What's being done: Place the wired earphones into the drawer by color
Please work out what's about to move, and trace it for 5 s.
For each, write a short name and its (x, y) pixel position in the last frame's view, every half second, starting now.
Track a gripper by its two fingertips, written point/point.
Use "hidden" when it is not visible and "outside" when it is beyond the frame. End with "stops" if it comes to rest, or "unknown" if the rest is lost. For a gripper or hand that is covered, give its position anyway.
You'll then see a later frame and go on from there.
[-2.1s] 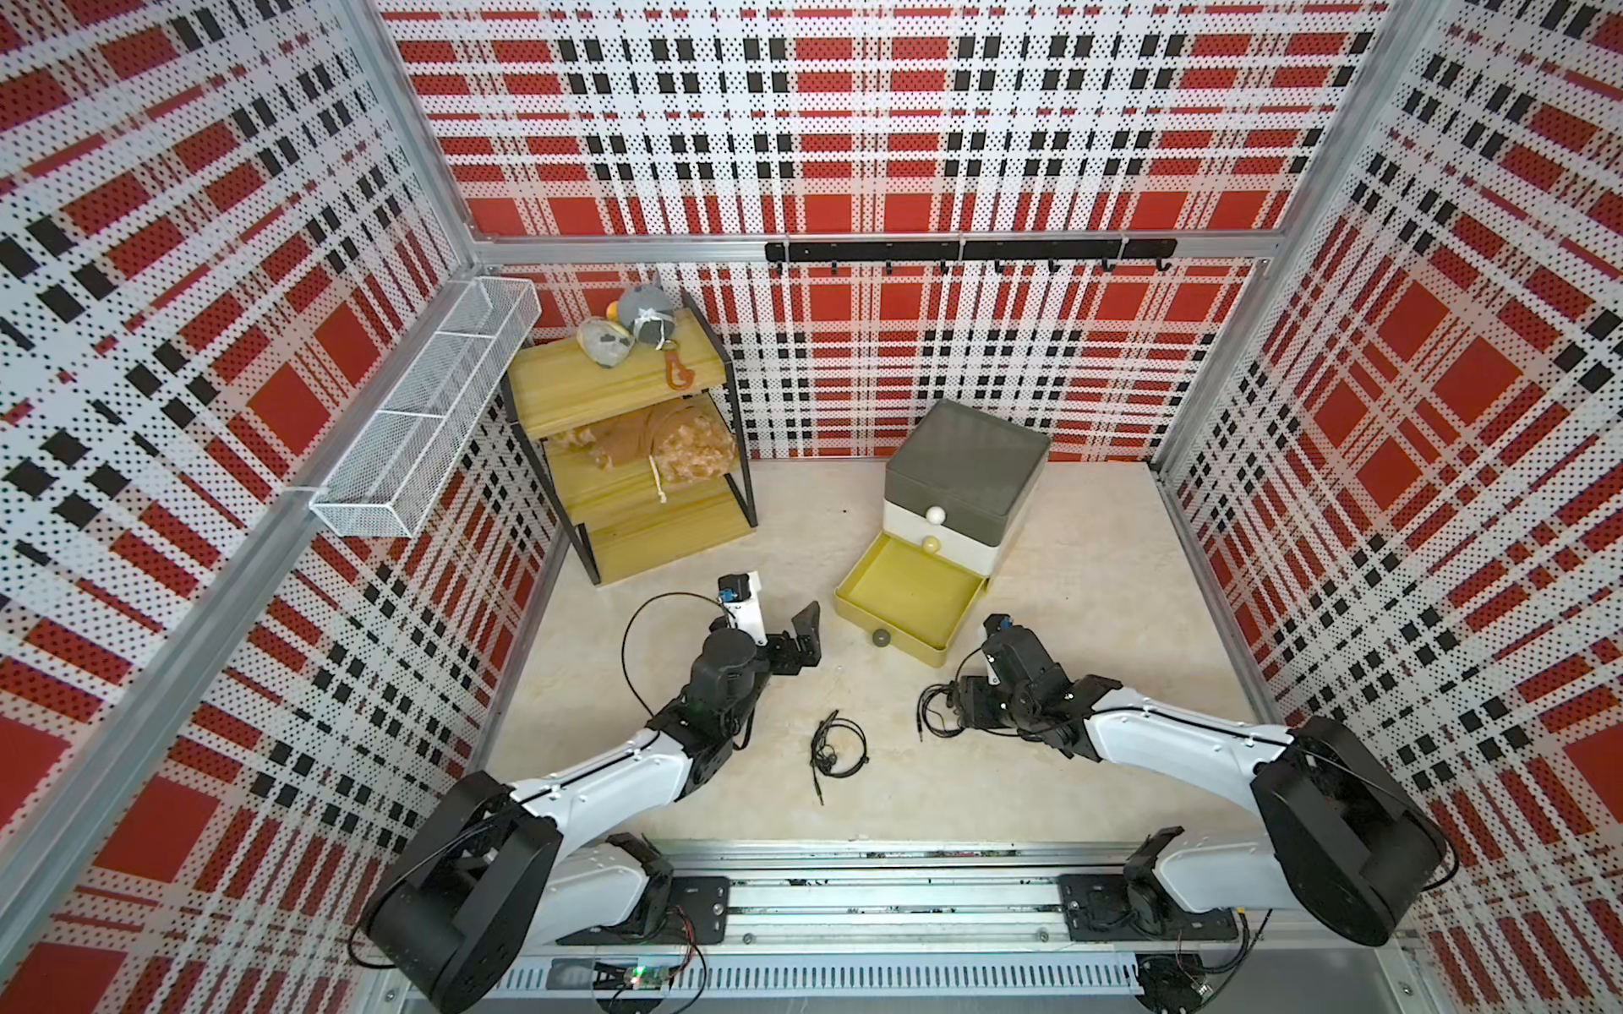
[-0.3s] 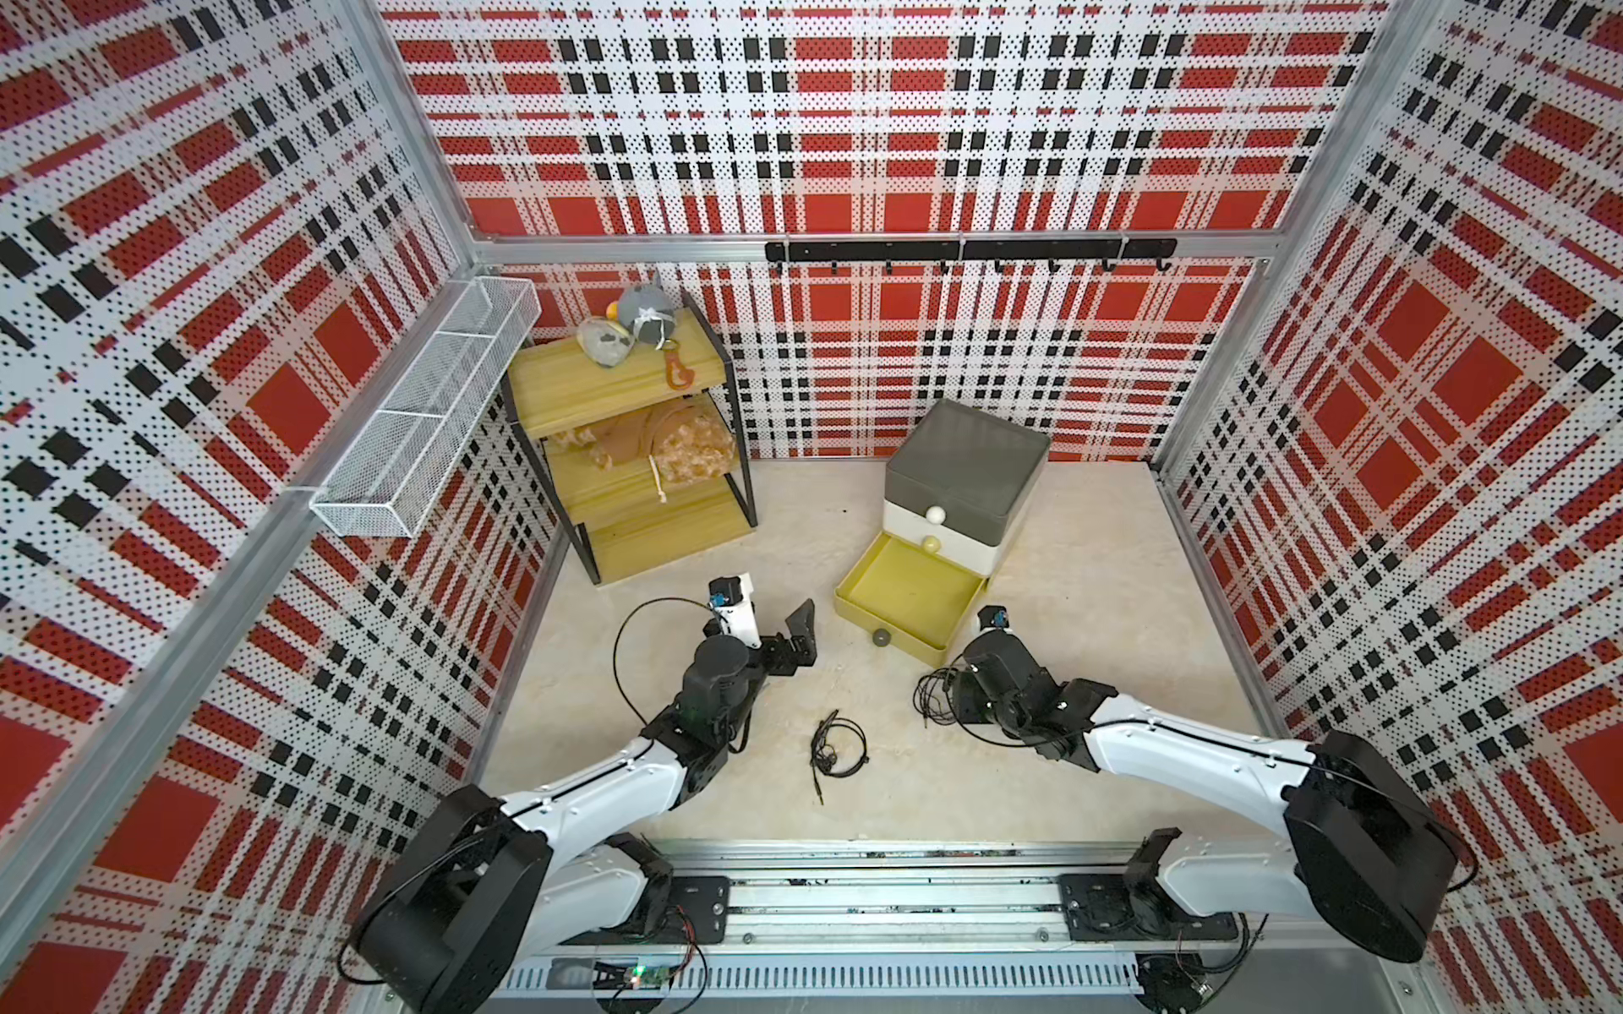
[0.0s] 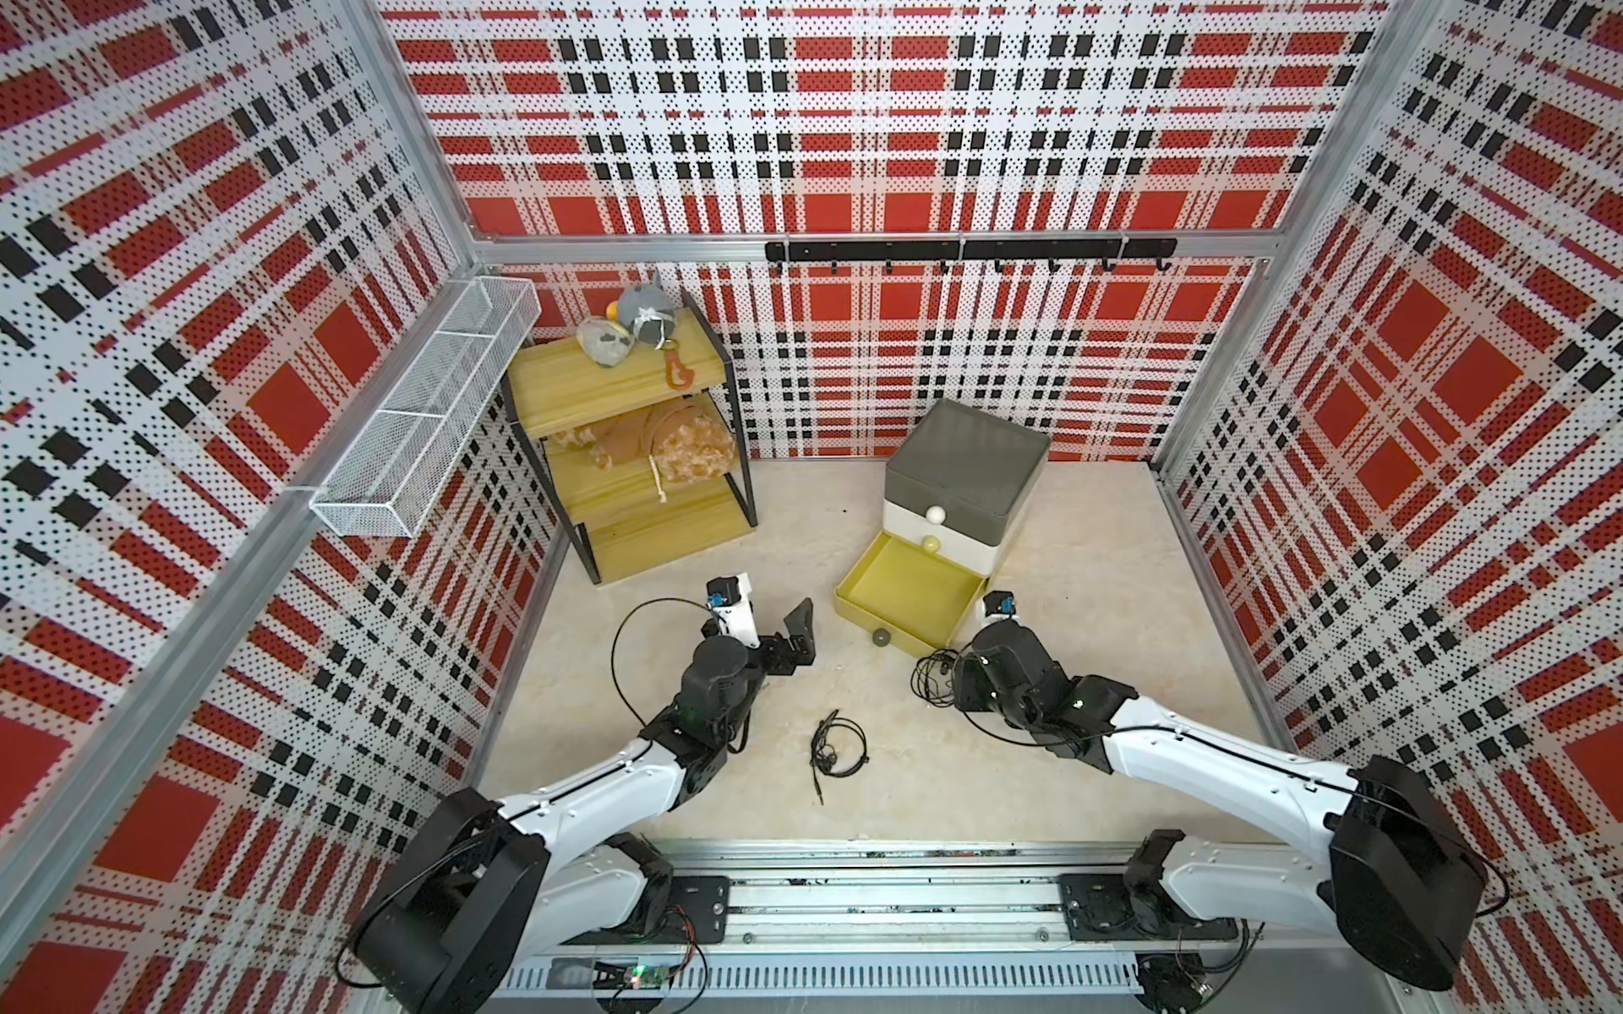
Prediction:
black coiled earphones: (936, 677) (928, 636) (923, 603) stops
robot's left gripper: (749, 606)/(809, 603) (748, 605)/(807, 603) (747, 604)/(807, 602) (746, 604)/(805, 602) (743, 603)/(802, 601) (748, 601)/(807, 601) (778, 645)/(836, 652) (803, 689)/(847, 695) (805, 712)/(842, 718) (805, 728)/(839, 733) (807, 738)/(833, 742)
robot's right gripper: (955, 667)/(962, 668) (948, 618)/(955, 619) (939, 590)/(946, 591) (935, 594)/(942, 595) (924, 590)/(951, 595) (943, 622)/(987, 630) (978, 662)/(1036, 672) stops

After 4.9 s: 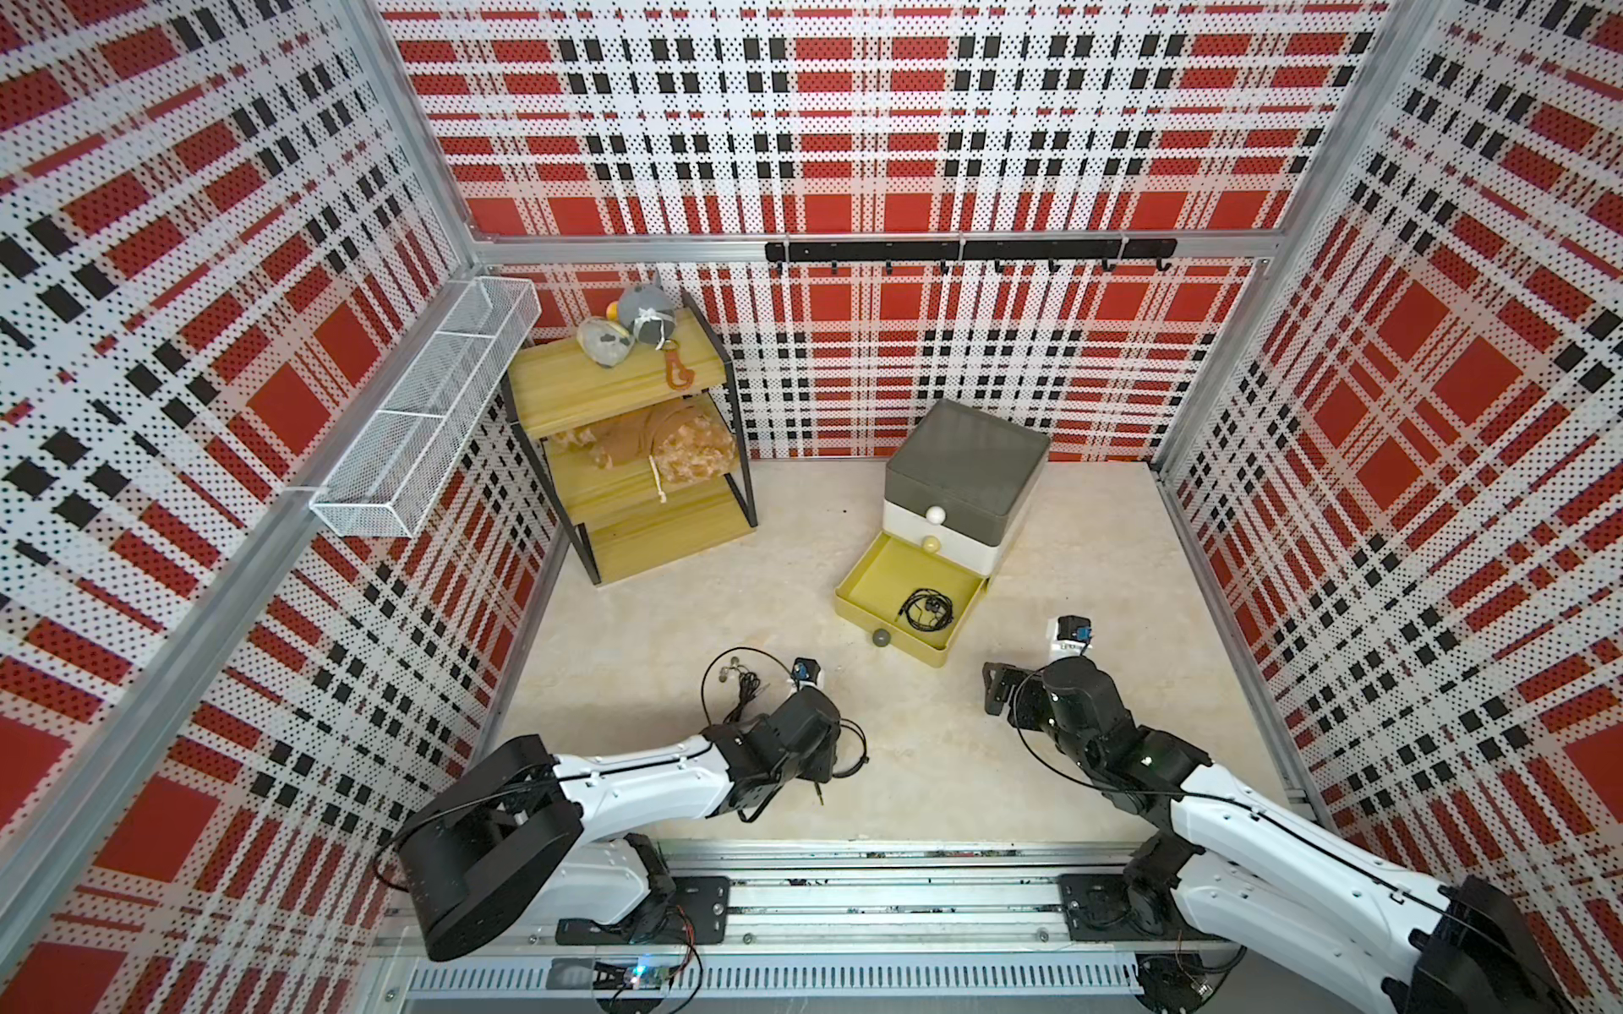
black coiled earphones: (837, 750) (839, 750) (842, 750) (855, 710) (869, 638) (875, 586) (886, 573) (889, 575) (885, 591) stops
robot's left gripper: (805, 737)/(834, 742) (817, 739)/(829, 741) (820, 738)/(825, 739) (832, 698)/(837, 699) (845, 625)/(850, 626) (853, 576)/(858, 576) (870, 551)/(874, 551) (866, 560)/(884, 559) (823, 554)/(879, 547) (761, 592)/(821, 581) (728, 647)/(787, 630)

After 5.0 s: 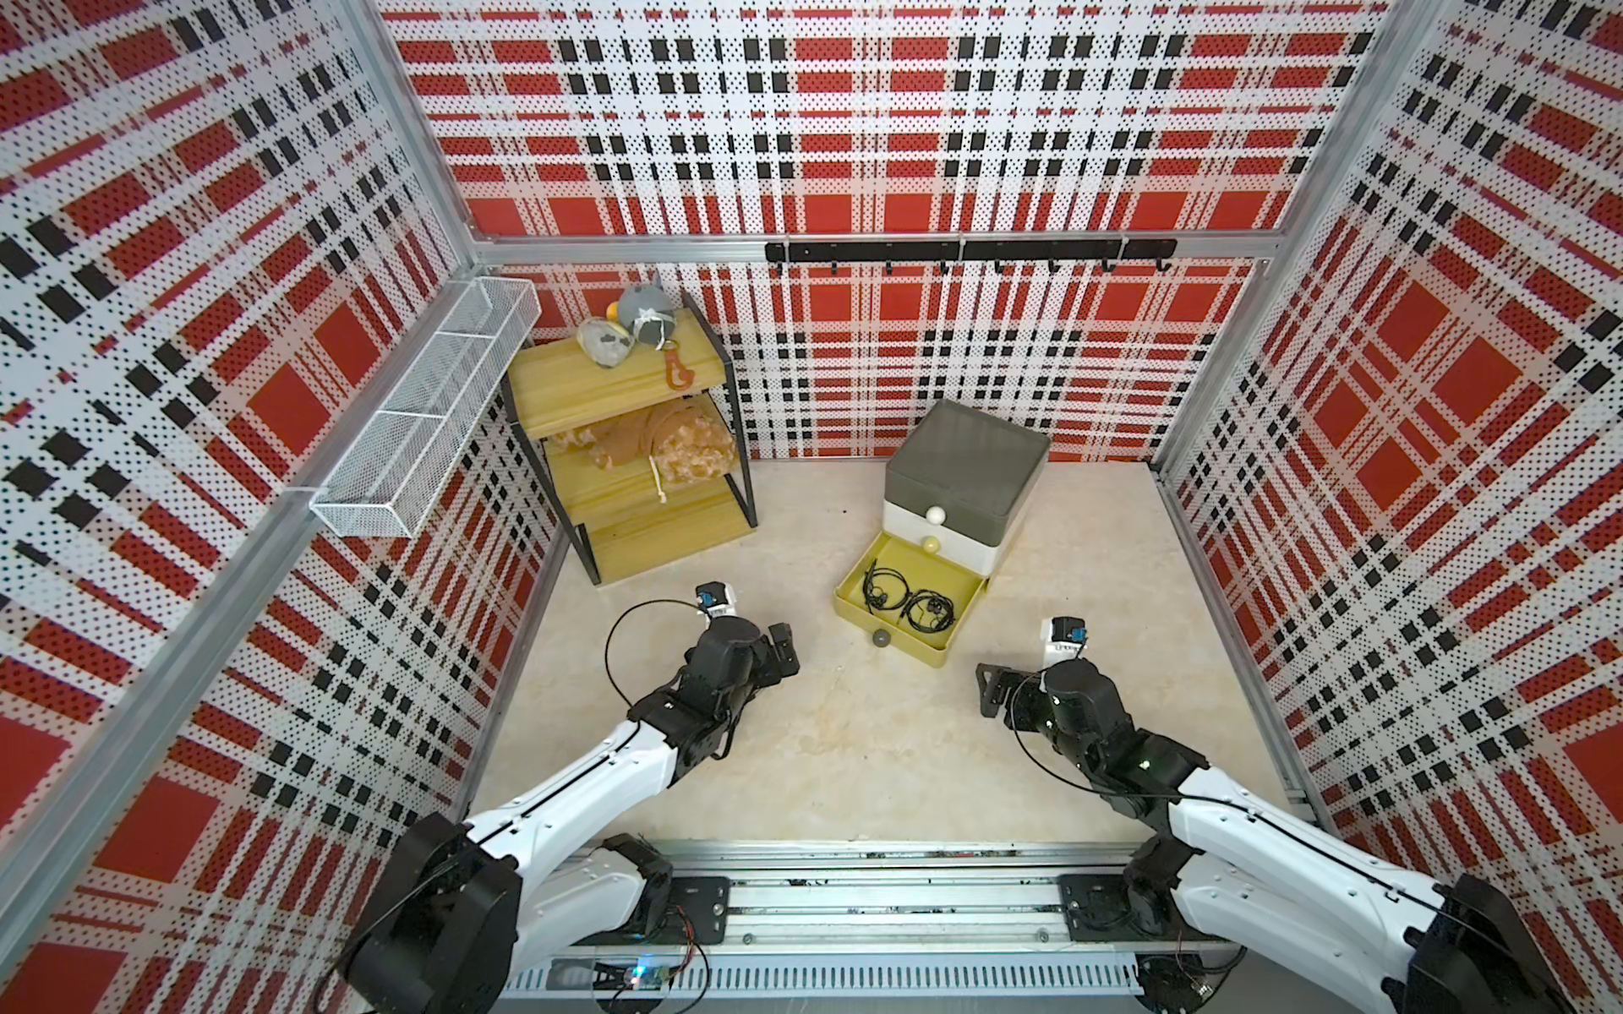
black bundled earphones: hidden hidden hidden hidden (748, 692) (751, 682) (760, 656) (774, 621) (844, 586) (883, 573) (894, 575)
robot's left gripper: (728, 647)/(787, 630) (729, 671)/(783, 654) (725, 693)/(769, 677) (733, 694)/(759, 684) (739, 692)/(749, 688) (742, 681)/(745, 680) (749, 659)/(752, 658) (777, 617)/(780, 617) (840, 583)/(843, 583) (885, 566)/(888, 566) (899, 568)/(901, 568)

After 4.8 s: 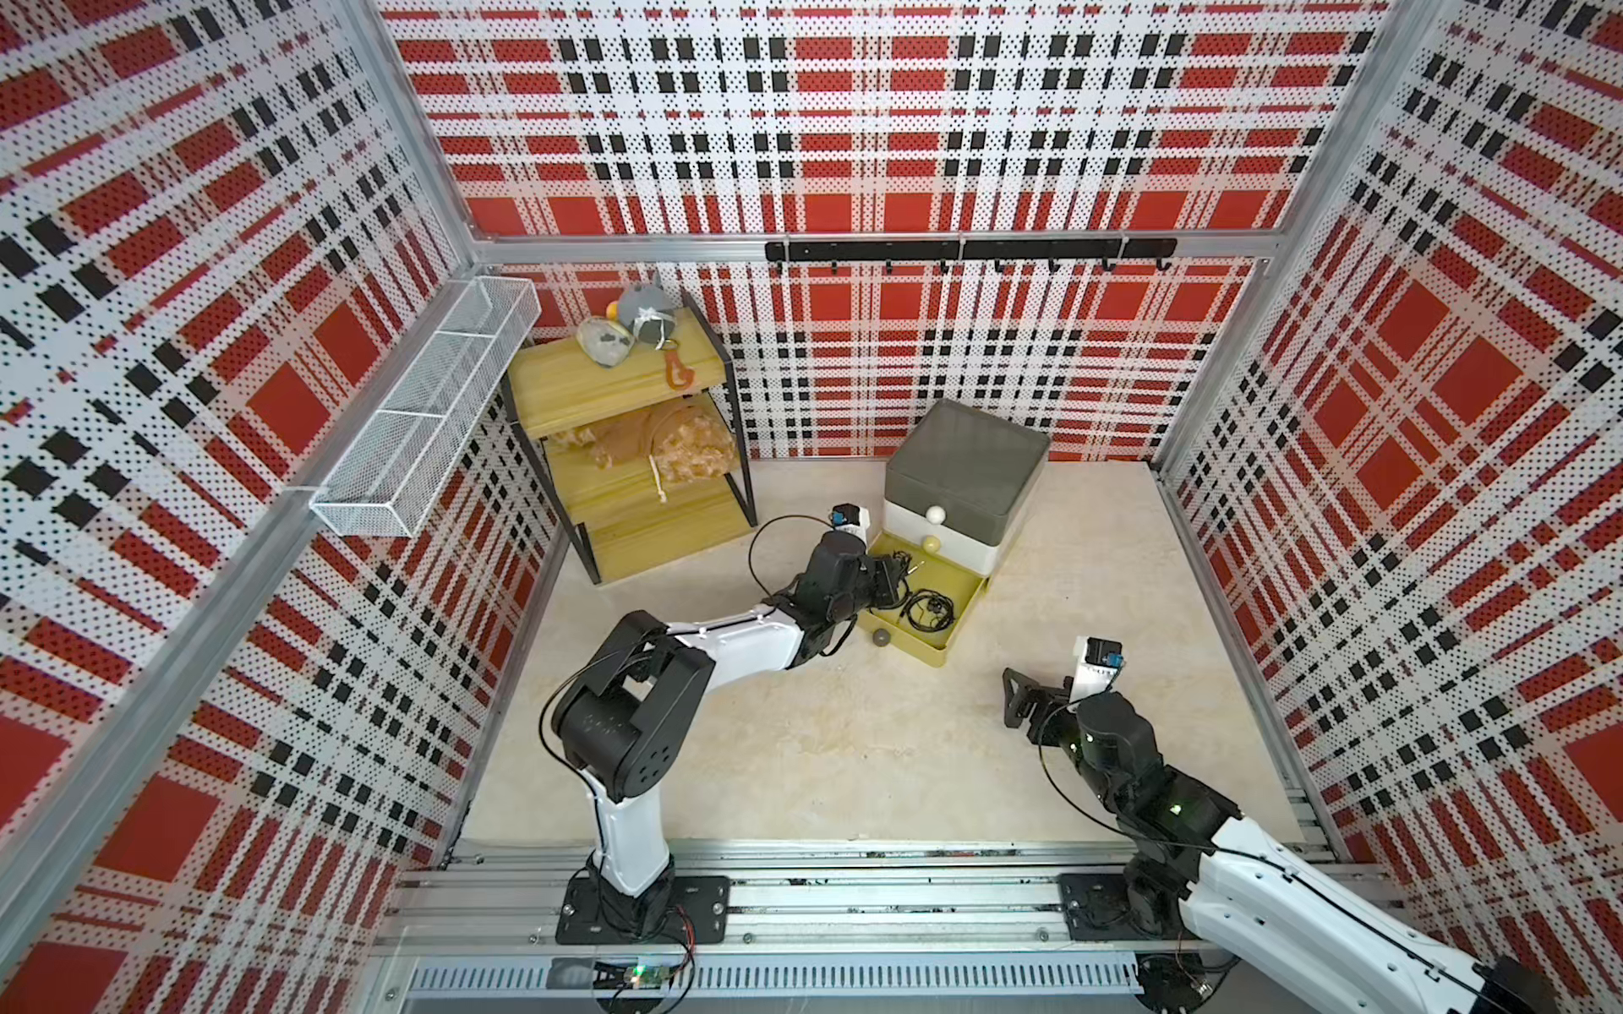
black coiled earphones: (926, 608) (926, 608) (926, 608) (926, 608) (926, 608) (926, 608) (926, 608) (931, 603) (939, 592) (948, 581) (958, 570)
black coiled earphones: (885, 591) (885, 591) (885, 591) (885, 591) (885, 591) (885, 591) (885, 590) (888, 586) (896, 574) (905, 562) (915, 550)
yellow drawer: (910, 596) (910, 596) (910, 596) (910, 596) (910, 596) (910, 596) (911, 595) (916, 591) (923, 581) (931, 570) (940, 556)
robot's left gripper: (896, 567)/(899, 567) (895, 569)/(909, 567) (862, 569)/(912, 561) (817, 610)/(871, 604) (809, 631)/(863, 626) (803, 646)/(859, 639) (813, 638)/(869, 631) (822, 629)/(876, 622) (834, 616)/(888, 608) (847, 598)/(900, 590) (856, 590)/(908, 581)
robot's right gripper: (1006, 673)/(1065, 681) (1010, 673)/(1069, 682) (1008, 677)/(1067, 685) (1008, 642)/(1072, 651) (1020, 619)/(1082, 628) stops

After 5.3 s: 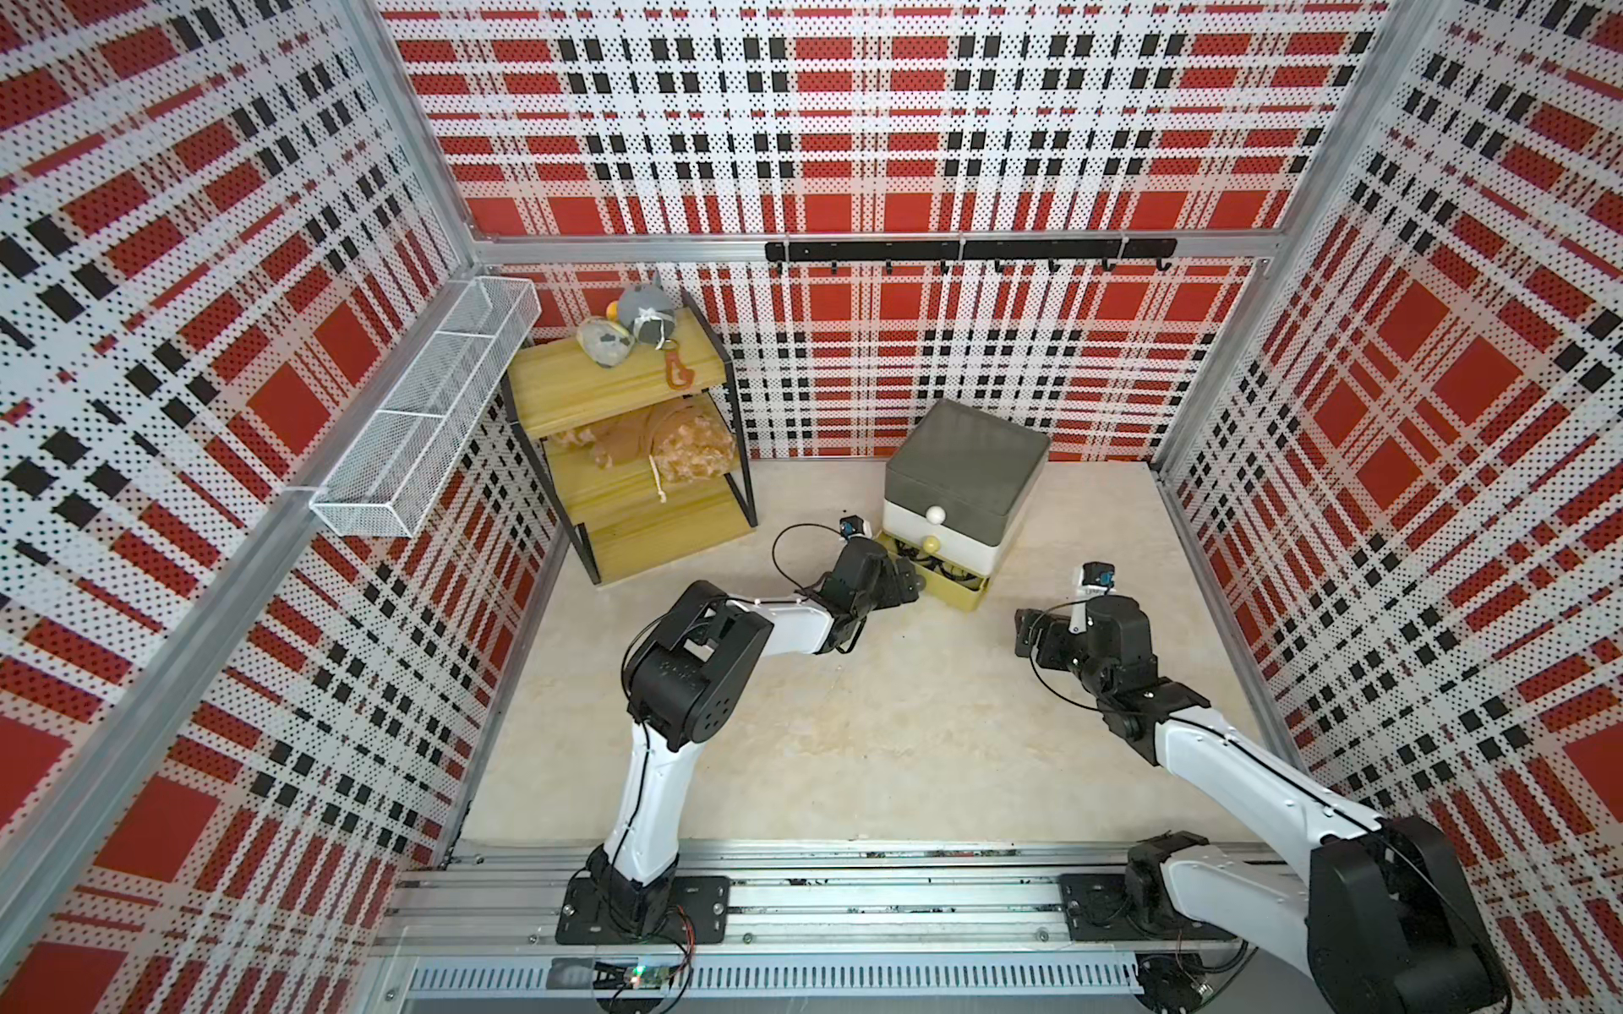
robot's left gripper: (863, 580)/(913, 570) (869, 573)/(918, 561) (874, 569)/(922, 556) (848, 578)/(898, 563) (798, 591)/(851, 579) (719, 608)/(780, 600) (619, 610)/(686, 591) (630, 604)/(695, 593) stops
robot's right gripper: (1018, 614)/(1078, 623) (1018, 614)/(1078, 623) (1019, 614)/(1078, 623) (1023, 605)/(1083, 614) (1026, 605)/(1087, 613) (1038, 613)/(1101, 619) (1044, 607)/(1110, 608) (1070, 598)/(1137, 605) (1074, 594)/(1142, 598) (1083, 587)/(1152, 591) (1062, 590)/(1124, 592)

